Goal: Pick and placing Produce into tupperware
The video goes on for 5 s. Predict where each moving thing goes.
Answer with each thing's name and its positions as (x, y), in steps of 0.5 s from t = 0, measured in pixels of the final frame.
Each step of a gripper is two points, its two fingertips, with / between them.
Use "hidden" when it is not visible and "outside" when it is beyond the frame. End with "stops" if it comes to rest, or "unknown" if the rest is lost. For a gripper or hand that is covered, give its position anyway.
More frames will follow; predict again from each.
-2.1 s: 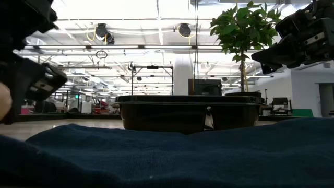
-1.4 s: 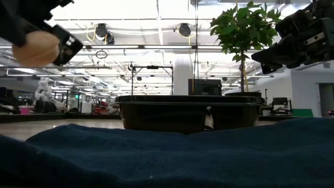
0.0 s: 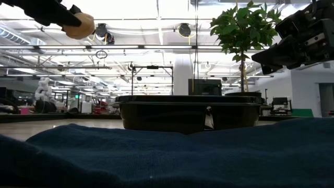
tan round toy produce: (79, 26) (109, 35) (143, 52) (172, 78) (184, 97) (177, 102) (177, 102) hidden hidden hidden hidden
black plastic compartment container: (190, 114) (190, 114) (190, 114) (190, 114) (190, 114) (190, 114) (188, 112) (184, 107) (185, 110) (186, 113) (186, 113)
robot's left gripper: (93, 31)/(81, 25) (121, 39)/(115, 33) (153, 51)/(147, 46) (179, 82)/(175, 81) (189, 104)/(186, 104) (185, 107)/(181, 108) (186, 109)/(181, 110) (188, 119)/(182, 122) (195, 108)/(186, 113) (194, 78)/(188, 83) (175, 95)/(175, 95)

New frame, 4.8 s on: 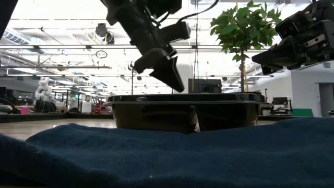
black plastic compartment container: (186, 113) (186, 113) (190, 113) (198, 113) (201, 113) stops
robot's left gripper: (181, 88)/(180, 90) (166, 103)/(166, 104) (155, 108)/(154, 109) (152, 109)/(152, 109) (154, 105)/(153, 106) (153, 47)/(153, 47) (120, 36)/(120, 36) (106, 28)/(106, 28) (91, 28)/(91, 28) (82, 37)/(82, 37) (79, 42)/(79, 42)
robot's right gripper: (250, 60)/(250, 60) (250, 60)/(250, 60) (250, 60)/(250, 60) (250, 60)/(250, 60) (250, 60)/(250, 60) (250, 60)/(250, 60) (251, 53)/(251, 53) (254, 45)/(254, 45) (253, 49)/(253, 49) stops

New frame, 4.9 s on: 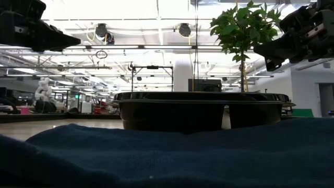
robot's left gripper: (79, 42)/(79, 42) (77, 40)/(77, 40) (77, 40)/(77, 40) (77, 39)/(77, 39) (78, 40)/(77, 39) (78, 40)/(77, 39) (77, 40)/(77, 40) (86, 49)/(86, 49) (105, 58)/(105, 58) (127, 54)/(127, 54) (146, 76)/(146, 76)

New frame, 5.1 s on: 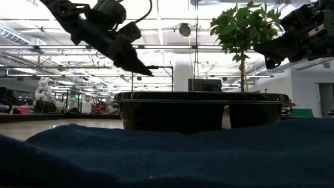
robot's left gripper: (151, 74)/(151, 74) (158, 68)/(158, 68) (159, 54)/(159, 54) (166, 80)/(165, 80) (163, 95)/(162, 95) (166, 95)/(161, 93) (165, 103)/(161, 101) (165, 116)/(159, 115) (165, 123)/(159, 124) (169, 123)/(165, 124) (166, 121)/(162, 122)

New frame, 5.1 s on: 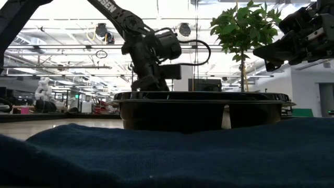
red toy strawberry: hidden (161, 75) (148, 62) (135, 49) (113, 43) (94, 47) (88, 49) (88, 45) (97, 36) (124, 20) (157, 24)
robot's left gripper: (166, 117)/(162, 118) (165, 81)/(163, 81) (156, 59)/(154, 58) (141, 50)/(139, 48) (120, 45)/(119, 43) (101, 48)/(98, 45) (97, 50)/(92, 47) (97, 47)/(91, 43) (107, 38)/(97, 32) (135, 18)/(122, 12) (172, 21)/(161, 13)
robot's right gripper: (252, 54)/(252, 54) (252, 54)/(252, 54) (252, 53)/(252, 53) (252, 53)/(252, 53) (252, 53)/(252, 53) (254, 42)/(254, 42) (255, 43)/(255, 43) (255, 45)/(255, 45) stops

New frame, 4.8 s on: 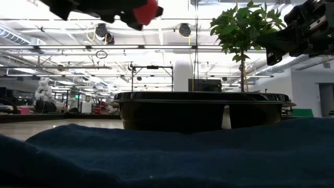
red toy strawberry: (145, 10) (176, 44) (192, 70) (188, 87) (183, 93) (181, 94) (178, 96) (176, 97) hidden hidden hidden
robot's left gripper: (158, 10)/(145, 2) (189, 44)/(181, 36) (205, 78)/(199, 74) (200, 95)/(195, 93) (195, 103)/(188, 101) (193, 104)/(187, 103) (191, 106)/(185, 105) (190, 107)/(183, 106) (191, 107)/(182, 106) (195, 75)/(188, 72) (162, 14)/(162, 14)

